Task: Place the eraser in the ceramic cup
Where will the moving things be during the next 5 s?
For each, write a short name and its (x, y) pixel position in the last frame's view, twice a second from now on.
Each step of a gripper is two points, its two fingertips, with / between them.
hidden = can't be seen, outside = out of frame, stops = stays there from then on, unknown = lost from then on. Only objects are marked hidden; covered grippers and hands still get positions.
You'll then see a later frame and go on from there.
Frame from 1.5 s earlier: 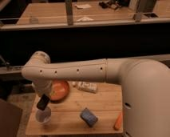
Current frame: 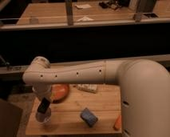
black eraser: (44, 106) (44, 107) (44, 107) (44, 108) (44, 109) (44, 110) (44, 110) (44, 110) stops
robot's right gripper: (45, 101)/(44, 101) (46, 102)/(44, 102) (46, 103)/(44, 103) (46, 104)/(44, 103) (46, 104)/(44, 104) (49, 105)/(41, 104) (49, 105)/(41, 105) (52, 106)/(38, 105) (51, 106)/(38, 105) (50, 106)/(39, 105) (53, 106)/(35, 105)

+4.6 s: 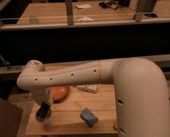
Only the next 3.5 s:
black eraser: (43, 111) (44, 111) (44, 115) stops
robot's right gripper: (51, 106)/(38, 105) (53, 106)/(35, 105) (52, 105)/(36, 105) (55, 104)/(32, 104) stops

